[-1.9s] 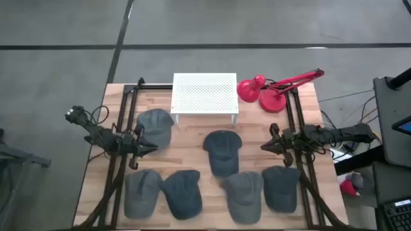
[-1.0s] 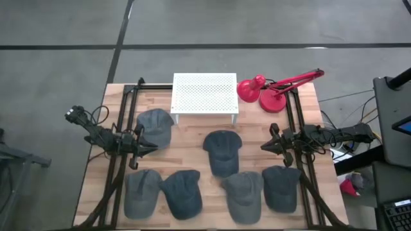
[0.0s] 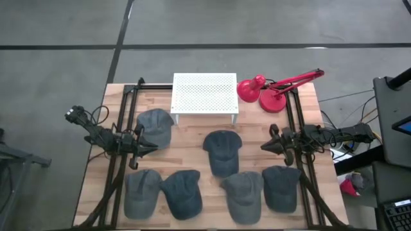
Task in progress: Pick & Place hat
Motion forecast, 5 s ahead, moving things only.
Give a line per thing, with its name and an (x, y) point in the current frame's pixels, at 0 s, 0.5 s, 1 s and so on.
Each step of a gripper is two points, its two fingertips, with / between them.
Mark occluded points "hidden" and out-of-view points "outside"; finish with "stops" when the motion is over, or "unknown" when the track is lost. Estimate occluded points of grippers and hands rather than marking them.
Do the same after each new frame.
dark blue cap: (223, 153) (223, 153) (223, 153) (223, 153) (223, 153) (223, 153) (223, 153) (223, 152) (224, 151) (225, 148) (227, 146)
robot's right gripper: (261, 149)/(261, 148) (265, 133)/(265, 132) (259, 130)/(259, 129) (243, 143)/(244, 143) (251, 166)/(251, 165) (233, 161)/(235, 158) (220, 153)/(228, 147) (219, 153)/(230, 148) (223, 155)/(228, 153) (225, 144)/(226, 144) (231, 143)/(231, 143)

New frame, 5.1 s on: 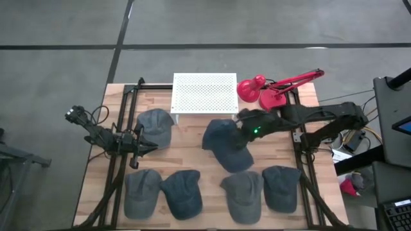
dark blue cap: (227, 145) (220, 110) (221, 100) (222, 90) (223, 87) (224, 88) (224, 89) (222, 89) stops
robot's right gripper: (229, 138)/(229, 138) (224, 105)/(224, 105) (221, 82)/(222, 82) (223, 81)/(223, 81) (225, 84)/(225, 84) (226, 85)/(226, 85) (224, 86)/(227, 86) (225, 84)/(230, 84) (228, 88)/(232, 88) (234, 136)/(236, 134) (258, 173)/(260, 172)

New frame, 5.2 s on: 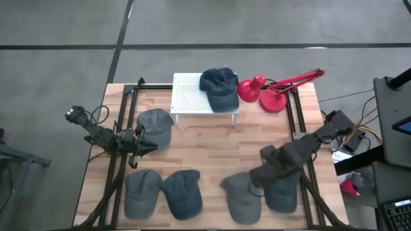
dark blue cap: (281, 189) (281, 189) (281, 189) (281, 188) (281, 186) (279, 183) (274, 175) (270, 167) (254, 137) (236, 101) (226, 84)
robot's right gripper: (271, 178)/(274, 177) (285, 184)/(294, 182) (280, 190)/(293, 187) (279, 188)/(291, 186) (278, 187)/(288, 186) (281, 187)/(284, 187) (288, 181)/(289, 181) (273, 167)/(273, 166) (256, 137)/(257, 137) (240, 96)/(241, 96) (227, 77)/(227, 77)

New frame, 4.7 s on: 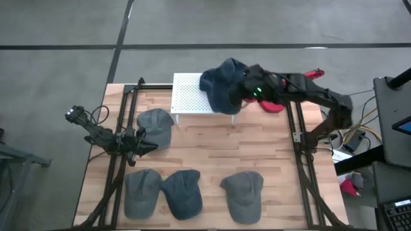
robot's left gripper: (158, 146)/(158, 148) (158, 146)/(158, 148) (158, 146)/(158, 148) (158, 146)/(158, 148) (158, 146)/(158, 148) (158, 146)/(158, 148) (158, 146)/(158, 148) (158, 146)/(158, 148) (157, 148)/(156, 150) (155, 150)/(154, 151) (170, 161)/(170, 163)
robot's right gripper: (233, 86)/(233, 86) (225, 76)/(225, 76) (223, 82)/(223, 82) (223, 84)/(223, 84) (222, 88)/(226, 86) (224, 84)/(229, 82) (229, 107)/(233, 105) (236, 156)/(238, 154) (250, 176)/(251, 174) (261, 162)/(261, 162) (262, 155)/(262, 155)

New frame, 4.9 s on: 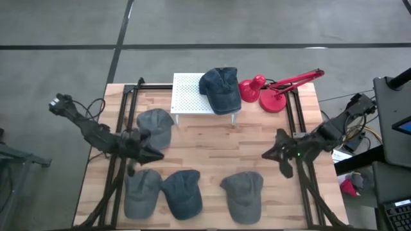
robot's left gripper: (167, 158)/(166, 160) (180, 169)/(180, 171) (185, 174)/(186, 176) (188, 182)/(189, 184) (177, 183)/(179, 184) (181, 188)/(183, 188) (183, 191)/(185, 191) (187, 197)/(189, 197) (188, 198)/(191, 198) (183, 201)/(192, 202) (183, 197)/(192, 197)
robot's right gripper: (262, 157)/(262, 157) (266, 144)/(266, 144) (268, 134)/(268, 133) (265, 138)/(265, 138) stops

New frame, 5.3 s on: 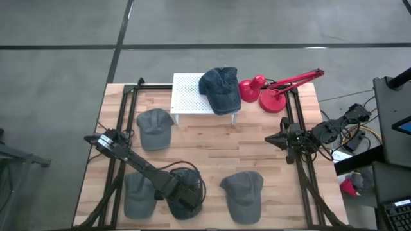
dark blue cap: (183, 193) (186, 191) (190, 189) (194, 186) (197, 182) (201, 177) (208, 165) (216, 147) (222, 123) (224, 95) (225, 85)
robot's left gripper: (181, 193)/(190, 193) (177, 191)/(187, 190) (188, 191)/(193, 190) (193, 187)/(194, 187) (193, 182)/(193, 182) (201, 177)/(201, 177) (207, 171)/(208, 171) (215, 153)/(215, 153) (221, 120)/(221, 120) (220, 91)/(220, 91) (221, 80)/(221, 80)
robot's right gripper: (265, 140)/(265, 140) (265, 140)/(265, 140) (265, 140)/(265, 140) (265, 140)/(265, 140) (265, 140)/(265, 140) (265, 140)/(265, 140) (265, 140)/(265, 140) (264, 140)/(264, 140) (264, 141)/(264, 140) (266, 148)/(266, 148) (266, 148)/(266, 148)

